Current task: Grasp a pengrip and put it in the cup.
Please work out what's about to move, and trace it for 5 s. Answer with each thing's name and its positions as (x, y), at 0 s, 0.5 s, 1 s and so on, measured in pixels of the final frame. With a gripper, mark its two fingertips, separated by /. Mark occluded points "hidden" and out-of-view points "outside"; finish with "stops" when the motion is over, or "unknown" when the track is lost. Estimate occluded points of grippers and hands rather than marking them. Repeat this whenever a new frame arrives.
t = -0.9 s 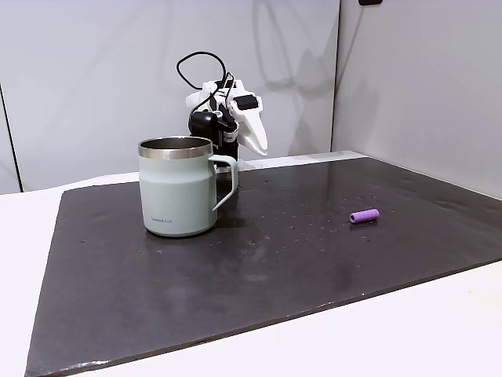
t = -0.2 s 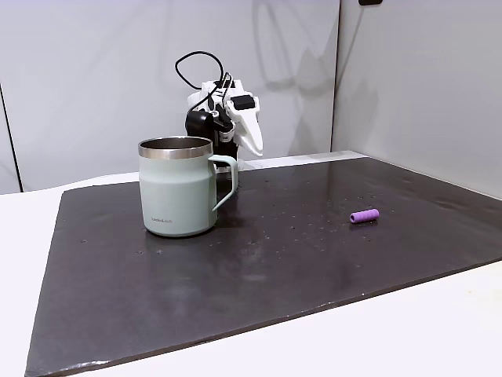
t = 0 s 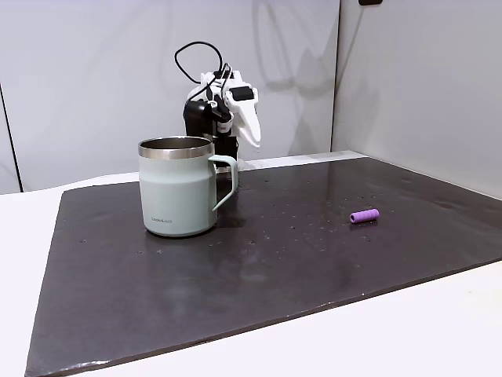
purple pen grip: (365, 216) (365, 216) (365, 216) (365, 216) (365, 216) (363, 215) (358, 204) (350, 155) (307, 91) hidden hidden
white robot gripper: (258, 141)/(257, 147) (283, 86)/(280, 95) (323, 91)/(310, 105) (349, 142)/(332, 147) (368, 194)/(348, 191) (369, 217)/(352, 211) (362, 205)/(354, 202) (353, 156)/(345, 153) (309, 91)/(304, 91) (245, 90)/(250, 98) (180, 90)/(196, 104)

